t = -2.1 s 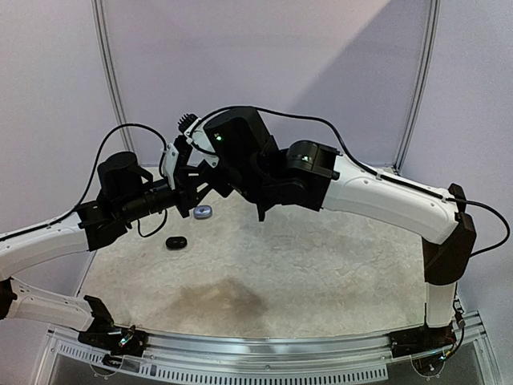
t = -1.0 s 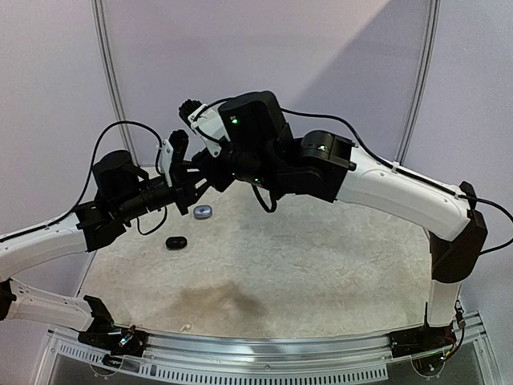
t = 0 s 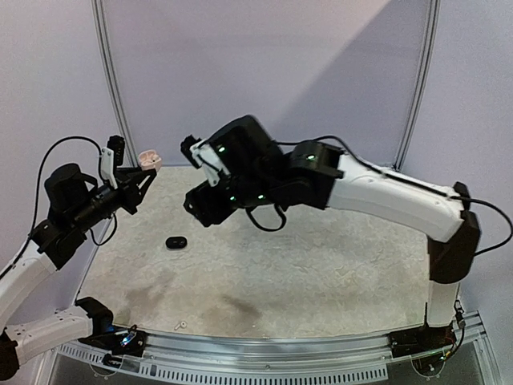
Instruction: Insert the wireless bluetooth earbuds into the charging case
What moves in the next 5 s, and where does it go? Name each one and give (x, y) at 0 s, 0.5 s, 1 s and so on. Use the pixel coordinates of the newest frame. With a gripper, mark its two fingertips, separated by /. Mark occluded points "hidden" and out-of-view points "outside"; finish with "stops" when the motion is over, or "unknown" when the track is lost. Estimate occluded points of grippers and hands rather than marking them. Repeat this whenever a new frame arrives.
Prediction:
pink charging case: (150, 160) (139, 181) (141, 185) (144, 188) (145, 189) (145, 189) (144, 189) (144, 190) (147, 191) (149, 192) (155, 190)
pink earbud: (180, 325) (180, 325) hidden hidden hidden hidden (200, 309) (200, 309) hidden hidden hidden
robot's left gripper: (150, 170)/(154, 172) (139, 191)/(144, 193) (145, 196)/(150, 198) (146, 197)/(151, 198) (146, 197)/(151, 198) (145, 196)/(150, 198) (145, 197)/(149, 199) (146, 198)/(151, 200) (147, 199)/(152, 201) stops
robot's right gripper: (186, 208)/(209, 191) (184, 297)/(202, 279) (175, 321)/(186, 305) (177, 328)/(183, 319) (185, 321)/(190, 313) (208, 306)/(215, 295) (213, 299)/(224, 286) (183, 306)/(202, 293) (194, 307)/(203, 300) (198, 306)/(203, 302) (205, 301)/(209, 297)

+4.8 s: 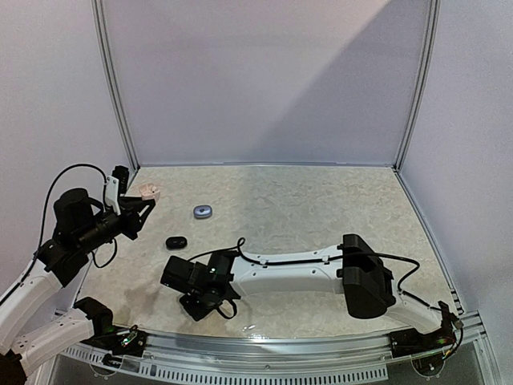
pink charging case: (150, 192) (166, 184) (179, 179) (181, 183) (182, 186) (192, 184) (197, 181) (192, 185) stops
pink earbud: hidden hidden (172, 158) (170, 160) (169, 162) (180, 160) (270, 159) (300, 270) (301, 283) stops
robot's left gripper: (149, 200)/(154, 202) (163, 201)/(166, 204) (184, 179)/(182, 185) (186, 188)/(181, 196) (186, 190)/(181, 199) (194, 188)/(191, 195) (195, 188)/(197, 193) (189, 192)/(192, 196) stops
robot's right gripper: (198, 304)/(203, 301) (195, 233)/(200, 231) (161, 159)/(166, 155) (157, 163)/(160, 158) (169, 168)/(172, 163) (178, 165)/(182, 160) (265, 149)/(270, 148) (300, 264)/(305, 263) (297, 281)/(304, 280) (287, 265)/(304, 260) (287, 284)/(294, 280)

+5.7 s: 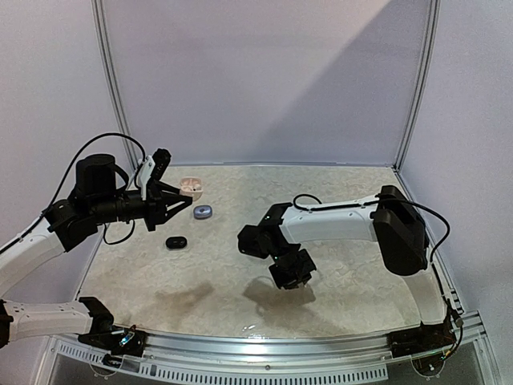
pink earbud: (301, 283) (307, 279) (313, 274) (316, 270) (319, 267) (316, 263) (313, 263) hidden hidden (242, 161) (182, 160)
robot's left gripper: (188, 196)/(191, 200) (188, 196)/(191, 200) (188, 196)/(191, 200) (188, 196)/(191, 200) (188, 196)/(191, 201) (188, 196)/(191, 201) (188, 196)/(191, 201) (188, 196)/(191, 201) (189, 198)/(191, 203) (201, 191)/(201, 197) (200, 188)/(198, 196)
robot's right gripper: (298, 284)/(304, 281) (305, 279)/(310, 276) (311, 272)/(316, 270) (313, 269)/(320, 265) (317, 266)/(324, 263) (310, 261)/(318, 259) (306, 261)/(314, 259) (305, 265)/(311, 263) (301, 263)/(305, 262) (239, 137)/(242, 138) (175, 154)/(177, 155)

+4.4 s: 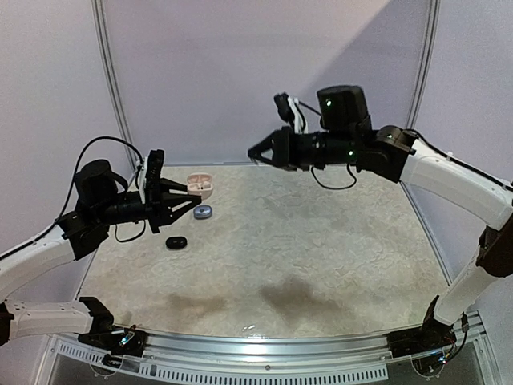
pink charging case: (200, 186) (198, 183) (198, 188) (200, 193) (200, 193) (200, 193) (201, 194) stops
pink earbud: (256, 162) (182, 158) (184, 171) (187, 183) (188, 190) (189, 193) (190, 194) (190, 197) stops
robot's left gripper: (199, 193)/(200, 199) (200, 187)/(198, 196) (199, 192)/(197, 201) (201, 198)/(199, 207) (201, 198)/(199, 208) (201, 198)/(199, 207) (202, 198)/(200, 207) (203, 199)/(200, 208) stops
robot's right gripper: (249, 156)/(253, 157) (177, 149)/(180, 149) (176, 168)/(178, 168) (182, 172)/(185, 172) (183, 183)/(186, 182) (187, 186)/(190, 184) (189, 188)/(192, 187) (187, 191)/(190, 189) (188, 192)/(191, 191) (189, 194)/(192, 193) (191, 195)/(194, 193)

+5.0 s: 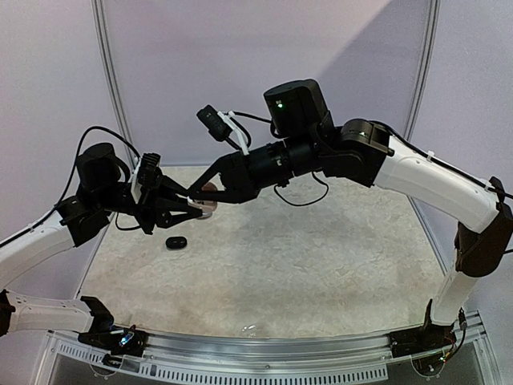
pink charging case: (203, 197) (204, 197) (204, 197) (204, 198) (204, 200) (204, 212) (206, 226) (205, 245) (205, 254) stops
pink earbud: (191, 200) (192, 198) (195, 196) (196, 197) (196, 199) (196, 211) (197, 225) (196, 244) (196, 253) stops
robot's left gripper: (203, 202)/(201, 211) (203, 202)/(201, 210) (204, 202)/(202, 210) (205, 202)/(202, 209) (204, 206)/(201, 214) (204, 216)/(200, 225) (204, 229)/(200, 237) (204, 249)/(198, 258) (204, 255)/(198, 264) stops
robot's right gripper: (192, 194)/(194, 193) (193, 192)/(196, 190) (197, 186)/(201, 185) (201, 185)/(204, 184) (204, 189)/(207, 188) (206, 190)/(208, 189) (198, 197)/(200, 195) (201, 235)/(202, 231) (198, 251)/(198, 246) (199, 259)/(199, 254) (201, 259)/(201, 254)

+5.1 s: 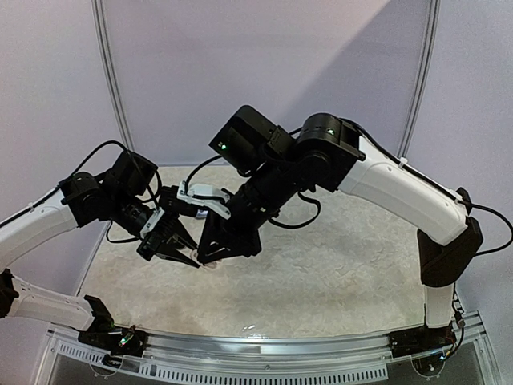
pink charging case: (206, 255) (206, 256) (208, 257) (211, 253) (216, 236) (217, 220) hidden (222, 203) (224, 196) stops
pink earbud: (196, 255) (196, 256) (197, 256) (202, 252) (207, 235) (210, 221) hidden hidden hidden hidden hidden
robot's left gripper: (205, 257)/(199, 265) (205, 258)/(200, 267) (207, 257)/(202, 266) (208, 257)/(203, 265) (214, 244)/(210, 252) (216, 221)/(215, 229) (219, 213)/(219, 219) (219, 207)/(220, 210) (221, 203)/(222, 204) stops
robot's right gripper: (201, 259)/(201, 254) (201, 259)/(201, 253) (200, 256)/(201, 247) (192, 241)/(194, 228) (210, 201)/(217, 188) (214, 204)/(225, 195) (211, 208)/(226, 197) (219, 231)/(244, 188) (218, 212)/(234, 166) (220, 222)/(228, 179) (219, 208)/(225, 177)

